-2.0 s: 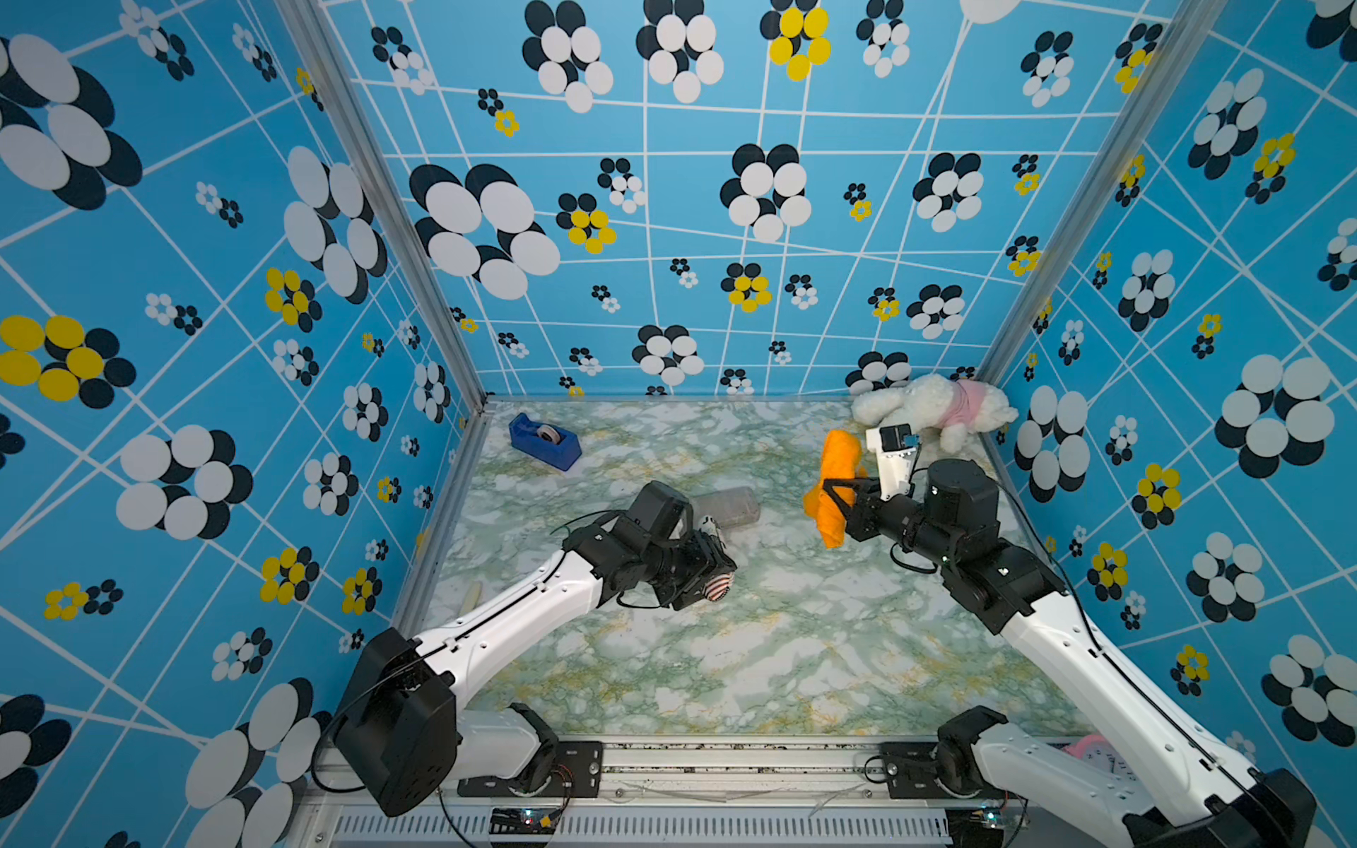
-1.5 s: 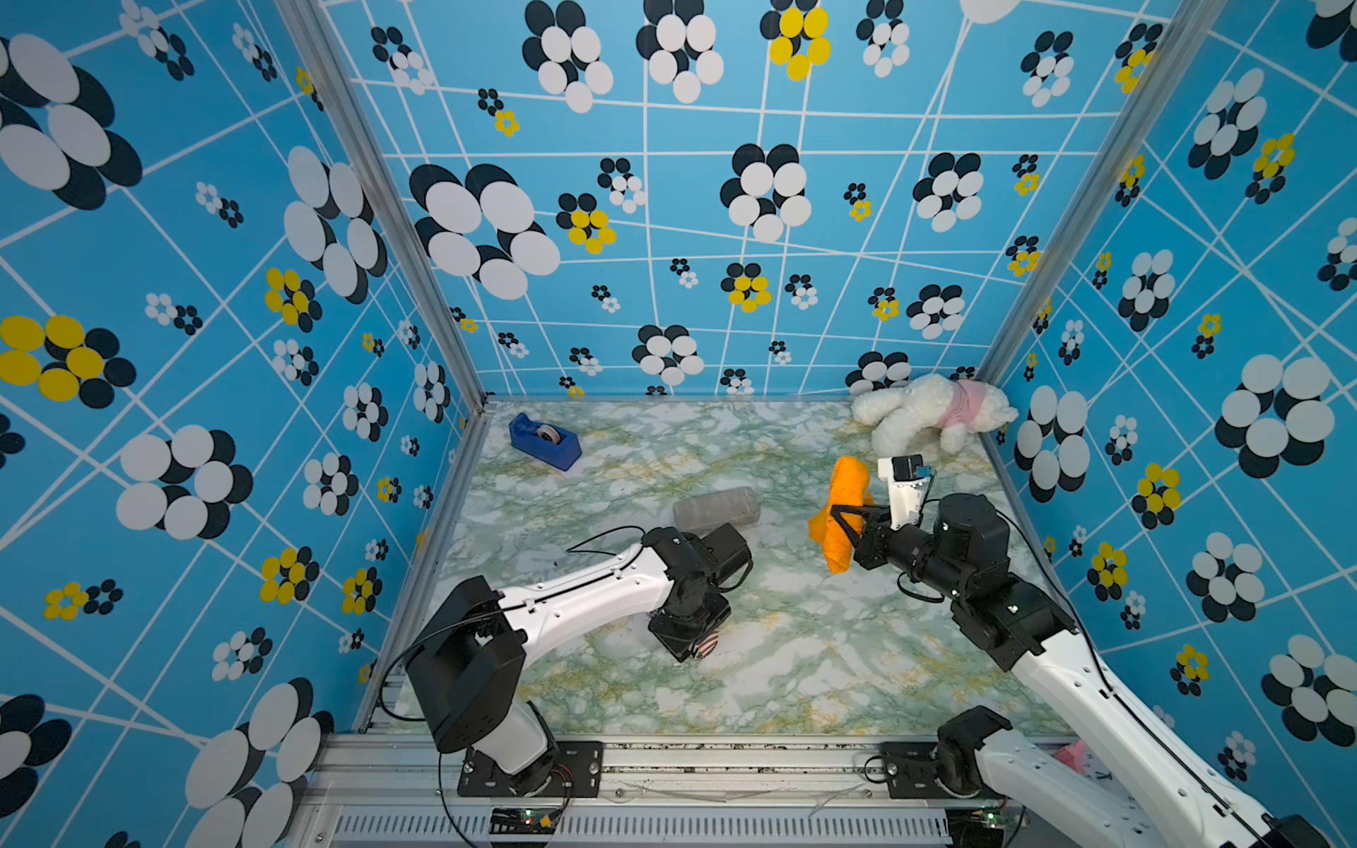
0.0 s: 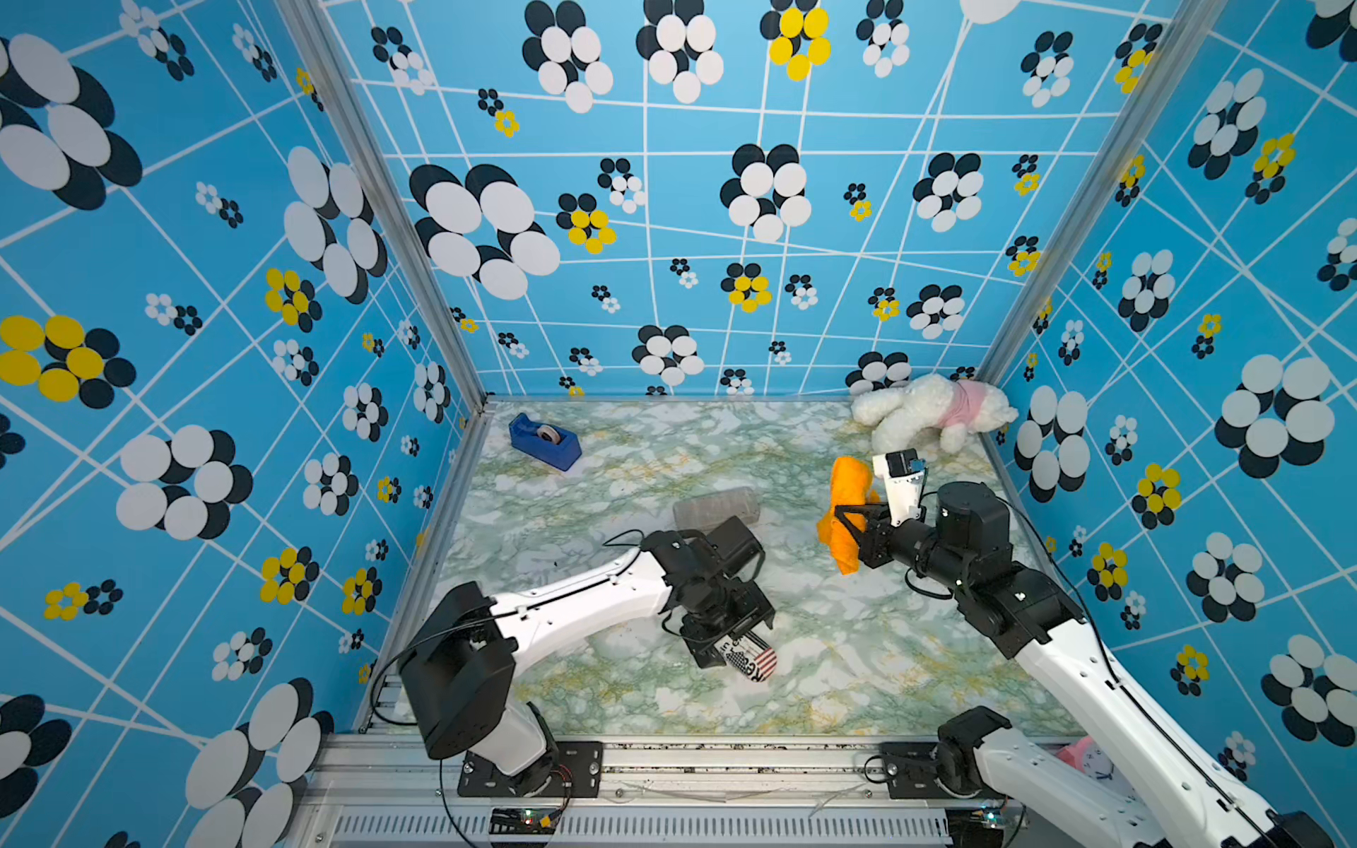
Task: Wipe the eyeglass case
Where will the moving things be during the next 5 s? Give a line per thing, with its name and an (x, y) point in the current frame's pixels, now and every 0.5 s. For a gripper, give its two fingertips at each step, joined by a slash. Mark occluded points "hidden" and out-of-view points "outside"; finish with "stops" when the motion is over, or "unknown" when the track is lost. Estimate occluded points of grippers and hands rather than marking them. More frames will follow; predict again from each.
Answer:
newspaper-print eyeglass case: (736, 647) (734, 640) (734, 640) (734, 640) (734, 640) (735, 639) (737, 636) (745, 629) (752, 622) stops
orange cloth: (844, 511) (844, 498) (840, 503) (837, 508) (833, 513) (835, 513) (833, 526) (810, 582) (785, 611) (799, 606) (789, 611)
robot's left gripper: (724, 659)/(768, 625) (693, 553)/(720, 589) (729, 582)/(721, 632) (724, 604)/(712, 652) (713, 610)/(703, 656) (711, 614)/(706, 652) (709, 617)/(708, 653) (713, 617)/(719, 651) (720, 614)/(730, 648) (731, 609)/(742, 642) (739, 604)/(751, 637)
robot's right gripper: (838, 509)/(842, 508) (838, 495)/(841, 494) (835, 498)/(839, 497) (831, 506)/(835, 504) (826, 511)/(830, 510) (826, 512)/(830, 511) (828, 517)/(832, 516) (810, 576)/(814, 577) (756, 601)/(759, 602) (780, 587)/(783, 588) (766, 596)/(769, 598)

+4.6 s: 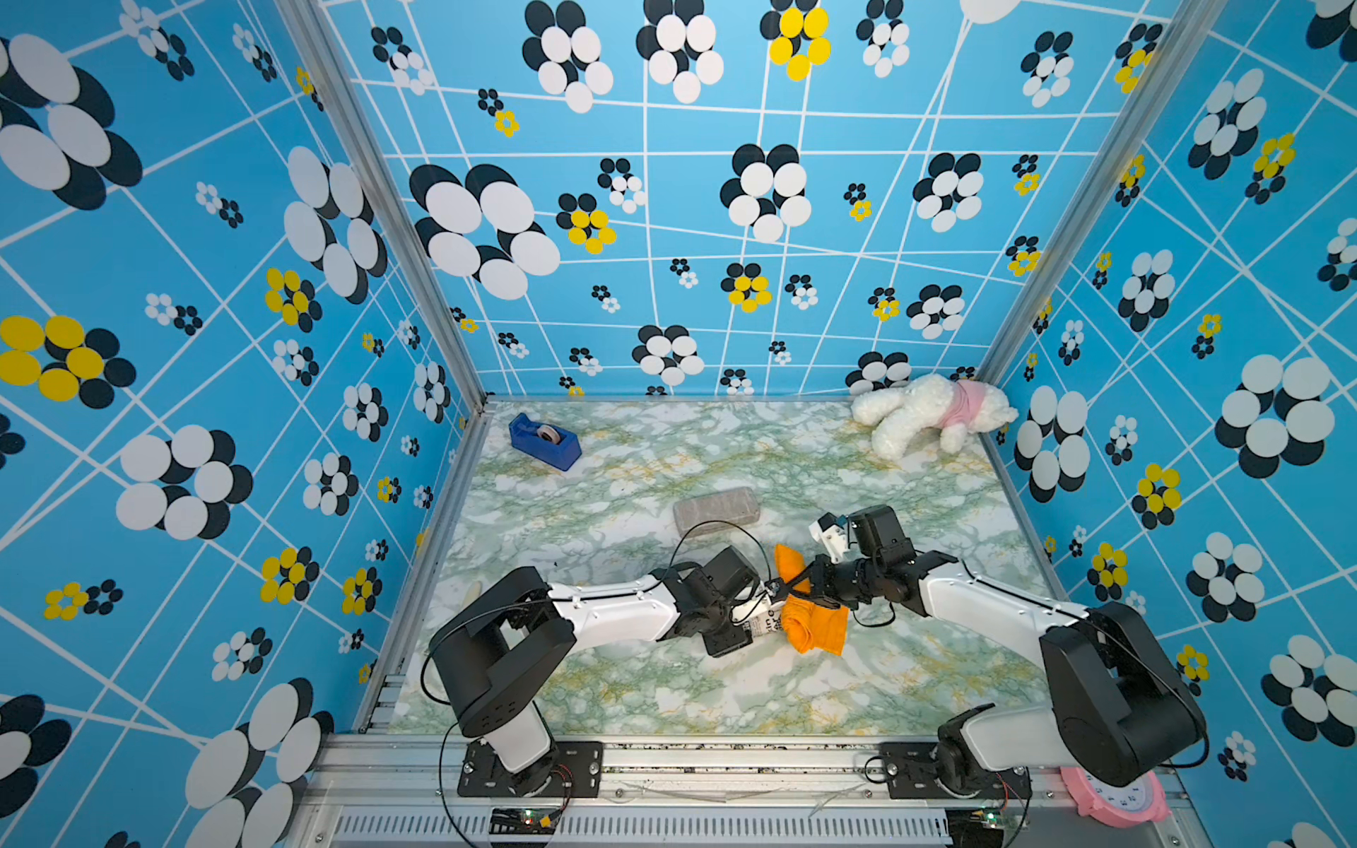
newspaper-print eyeglass case: (757, 617) (759, 613) (763, 606) (775, 591) (780, 571) (778, 568) (781, 571) (786, 576) (781, 577) (781, 562) (777, 561)
orange cloth: (806, 604) (784, 613) (825, 583) (824, 573) (816, 585) (829, 564) (795, 568) (852, 503) (824, 484) (781, 517) (787, 532)
robot's left gripper: (733, 607)/(744, 640) (739, 602)/(751, 634) (740, 598)/(753, 630) (748, 590)/(765, 617) (755, 575)/(774, 595) (748, 583)/(767, 603) (752, 587)/(770, 606) (747, 583)/(763, 612) (741, 555)/(743, 590) (754, 534)/(750, 562) (747, 535)/(742, 562)
robot's right gripper: (786, 590)/(789, 591) (763, 596)/(765, 598) (810, 567)/(813, 568) (815, 576)/(818, 575) (797, 587)/(801, 586) (820, 559)/(824, 558) (779, 569)/(782, 568) (853, 493)/(856, 494) (816, 470)/(819, 471) (757, 515)/(760, 516) (822, 525)/(826, 526)

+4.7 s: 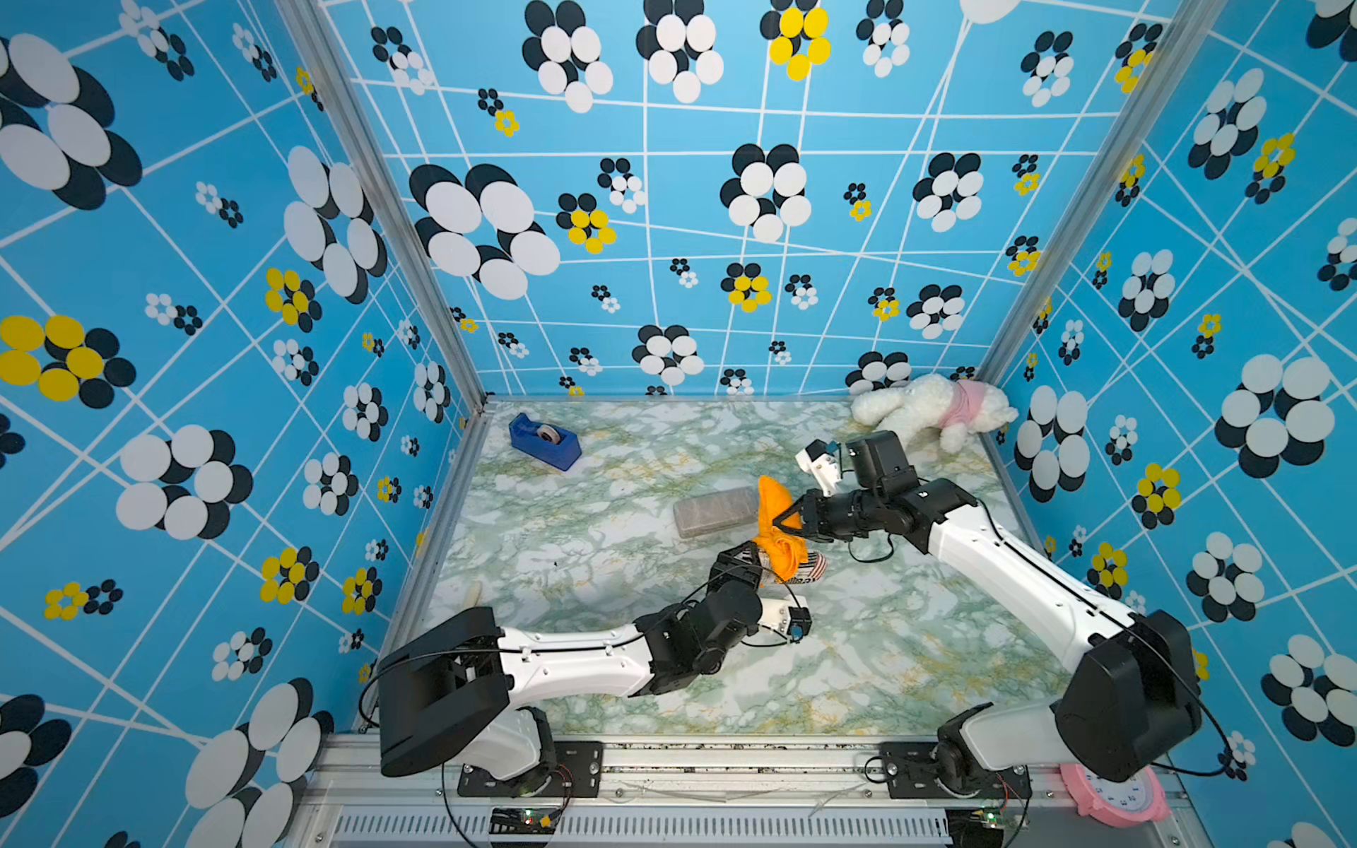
newspaper-print eyeglass case: (780, 566) (774, 557) (768, 546) (767, 536) (769, 536) (767, 541) (760, 536) (755, 531) (751, 541) (736, 527) (734, 507)
orange cloth: (780, 530) (791, 533) (810, 532) (814, 554) (818, 544) (818, 524) (810, 529) (799, 519) (789, 502) (795, 546) (785, 538)
robot's left gripper: (752, 542)/(746, 570) (742, 532)/(739, 559) (737, 534)/(735, 563) (729, 524)/(734, 555) (728, 521)/(737, 553) (728, 533)/(735, 566) (710, 522)/(722, 554) (710, 528)/(723, 561) (711, 531)/(725, 565) (686, 519)/(704, 551) (693, 504)/(718, 529)
robot's right gripper: (775, 525)/(778, 526) (823, 531)/(826, 531) (799, 524)/(802, 525) (811, 558)/(814, 559) (812, 544)/(815, 544) (810, 504)/(813, 504) (810, 547)/(812, 548) (796, 509)/(798, 510) (791, 476)/(792, 476) (798, 549)/(800, 549) (804, 521)/(806, 521)

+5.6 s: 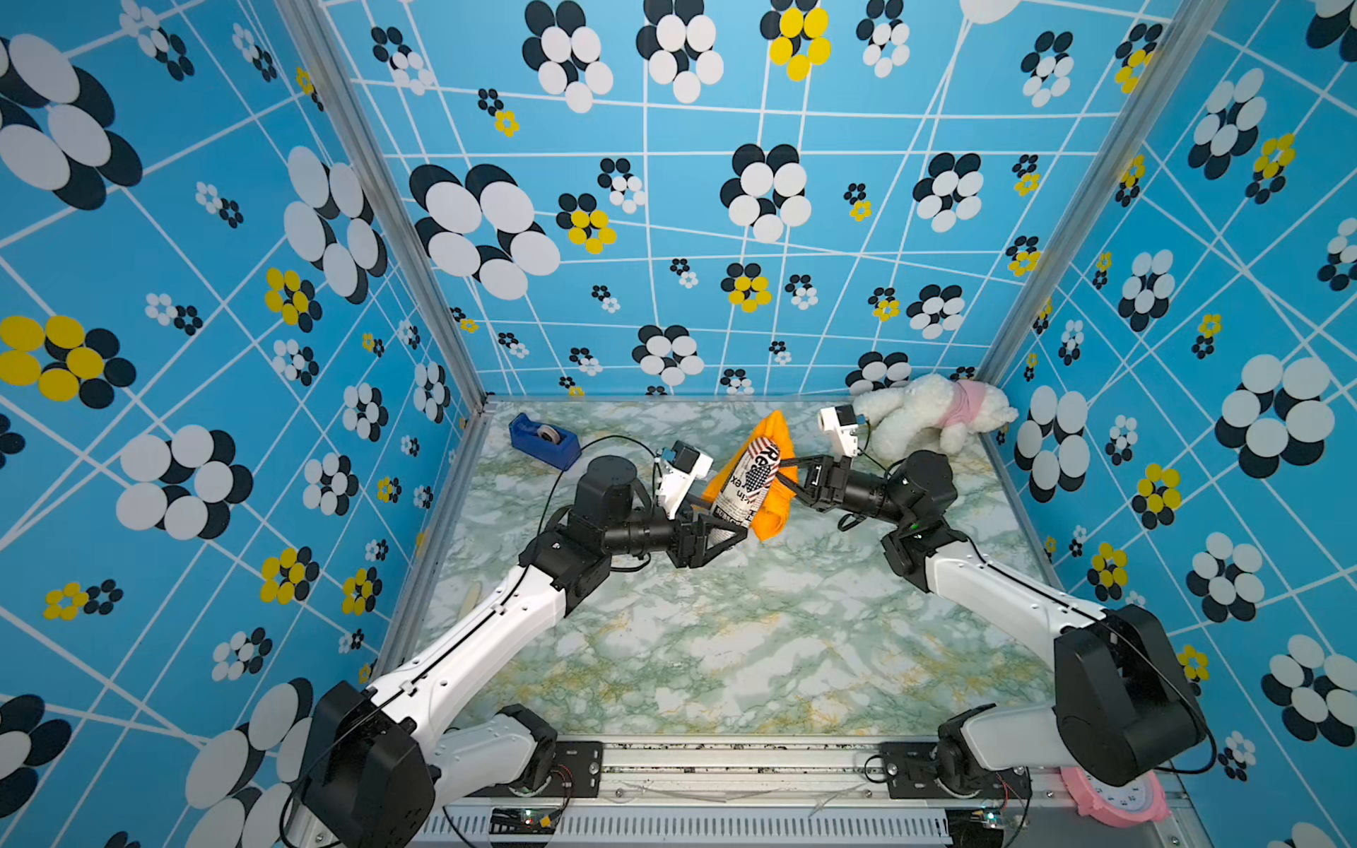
newspaper-print eyeglass case: (744, 485) (729, 530) (771, 599) (754, 608) (740, 603) stops
orange cloth: (755, 479) (795, 441) (846, 471) (851, 490) (847, 490) (845, 494) (844, 498) (844, 498) (841, 501) stops
robot's left gripper: (728, 516)/(745, 533) (703, 555)/(724, 571) (736, 591)/(744, 626) (724, 595)/(725, 628) (712, 588)/(714, 621) (711, 594)/(713, 626) (707, 587)/(710, 638) (680, 537)/(696, 587) (689, 494)/(703, 537) stops
robot's right gripper: (767, 466)/(767, 467) (814, 433)/(814, 433) (852, 462)/(855, 462) (849, 482)/(853, 483) (844, 482)/(847, 483) (842, 490)/(845, 490) (842, 492)/(845, 493) (845, 490)/(849, 491) (841, 493)/(844, 494) (831, 497)/(835, 497) (829, 495)/(833, 496)

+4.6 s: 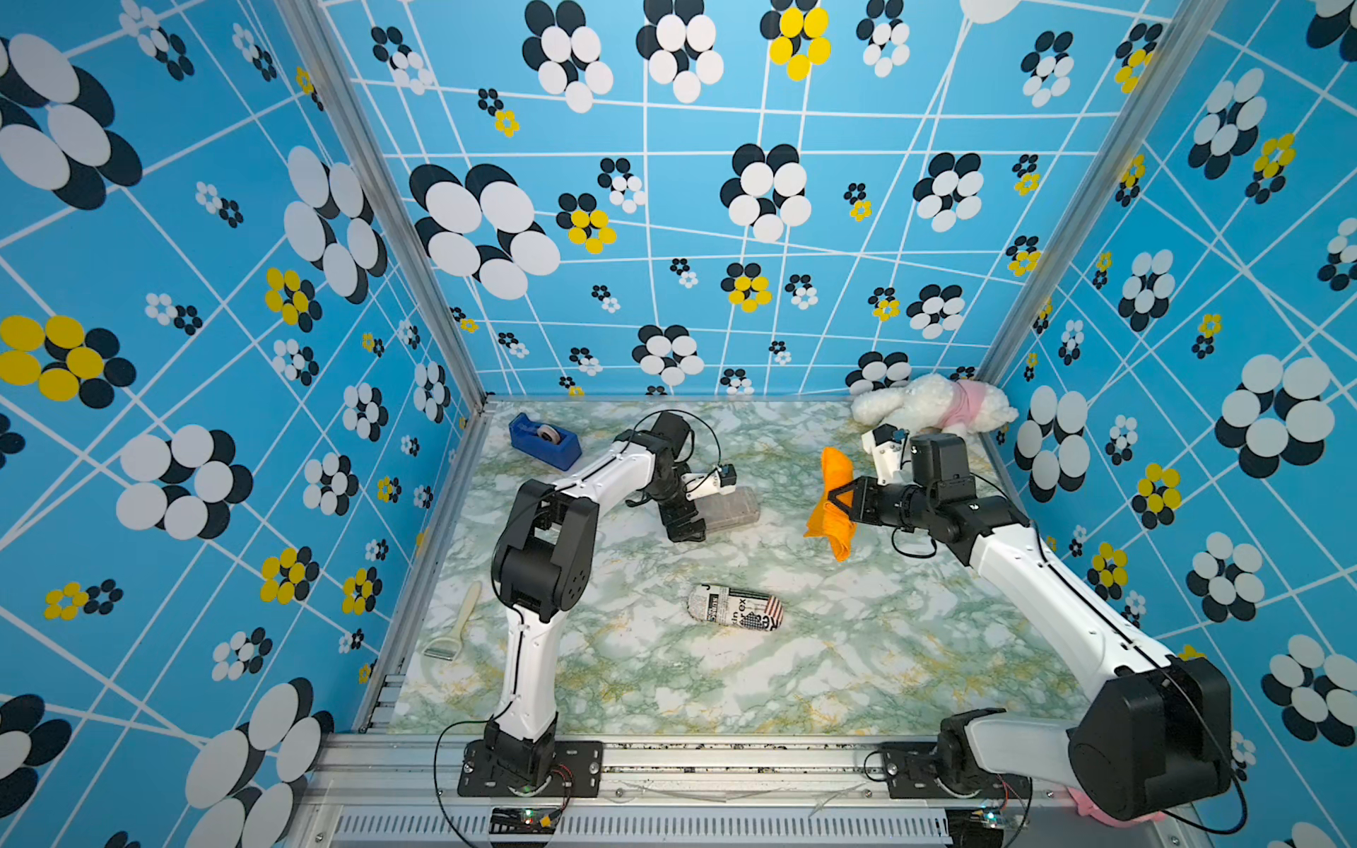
grey eyeglass case: (717, 511) (717, 511) (719, 511) (721, 512) (723, 514) (725, 515) (748, 532) (771, 549) (780, 558) stops
orange cloth: (833, 505) (831, 505) (829, 505) (829, 505) (829, 505) (829, 505) (825, 526) (820, 547) (814, 563) (805, 566) (825, 558)
robot's left gripper: (691, 499)/(702, 539) (691, 504)/(702, 540) (692, 508)/(701, 540) (693, 510)/(701, 538) (694, 511)/(702, 539) (699, 511)/(707, 540) (727, 518)/(734, 553) (756, 533)/(763, 569) (762, 551)/(769, 584) (763, 551)/(772, 583) (771, 546)/(780, 578)
robot's right gripper: (831, 496)/(834, 496) (829, 495)/(833, 496) (828, 495)/(832, 495) (828, 495)/(832, 495) (828, 495)/(831, 496) (828, 496)/(831, 496) (827, 497)/(830, 498) (804, 536)/(807, 537) (797, 556)/(800, 557) (784, 549)/(786, 551) (804, 544)/(806, 546)

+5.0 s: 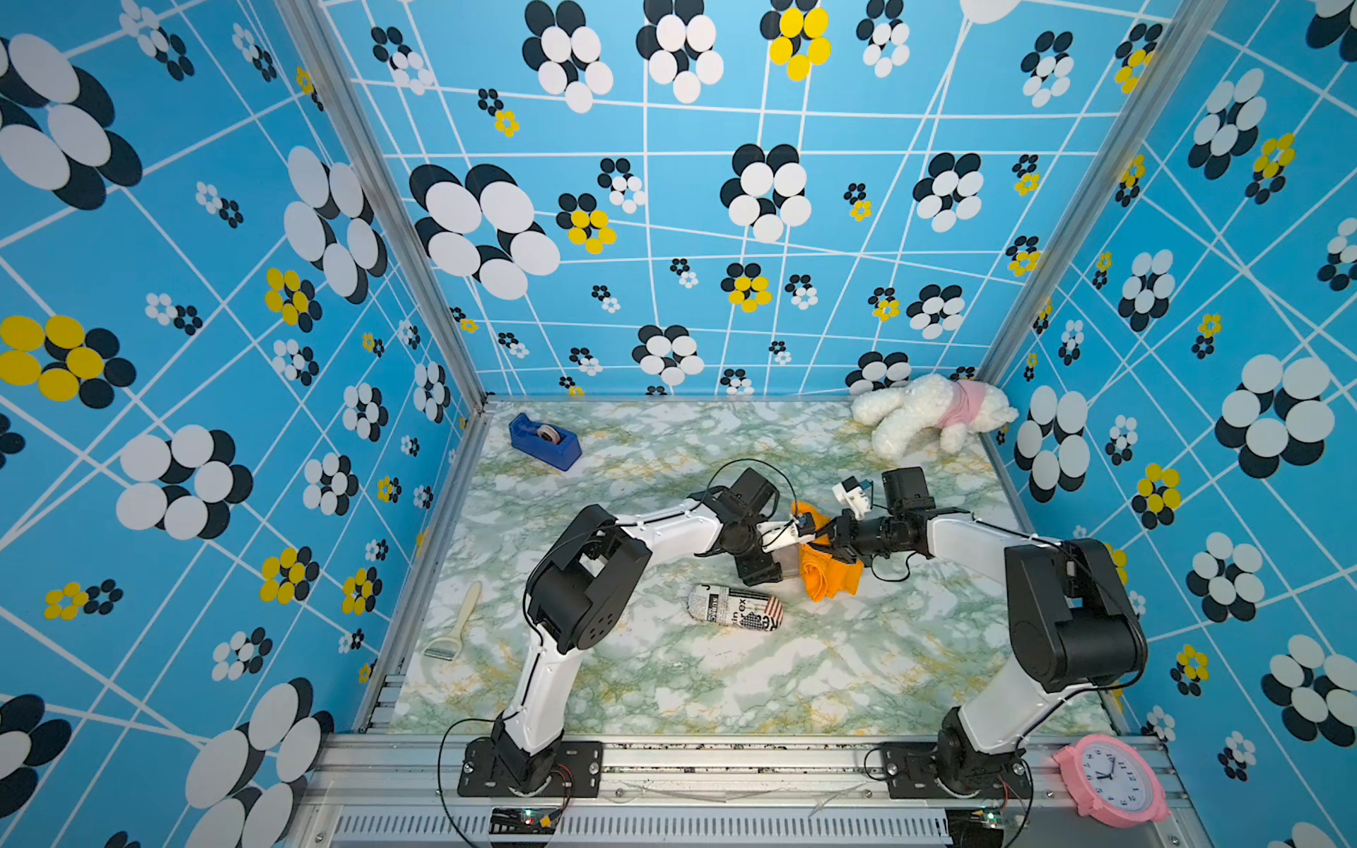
grey eyeglass case: (782, 558) (782, 559) (785, 560) (787, 560) (788, 558) (798, 551) (804, 539) (803, 525) (801, 525) (799, 529) (799, 536)
orange cloth: (825, 558) (813, 566) (831, 556) (830, 556) (827, 554) (848, 539) (863, 535) (839, 548) (828, 534) (826, 521) (855, 500)
robot's left gripper: (771, 546)/(780, 578) (772, 549)/(781, 582) (776, 548)/(784, 582) (777, 546)/(785, 579) (780, 542)/(788, 576) (783, 539)/(791, 573) (778, 531)/(790, 564) (782, 523)/(801, 546) (775, 531)/(794, 552) (779, 537)/(798, 555) (778, 552)/(794, 569)
robot's right gripper: (804, 544)/(806, 546) (786, 553)/(788, 555) (816, 540)/(818, 542) (794, 546)/(796, 548) (826, 534)/(829, 536) (828, 531)/(830, 533) (877, 510)/(880, 511) (830, 550)/(833, 549) (845, 523)/(849, 522) (805, 525)/(808, 523) (870, 477)/(873, 477)

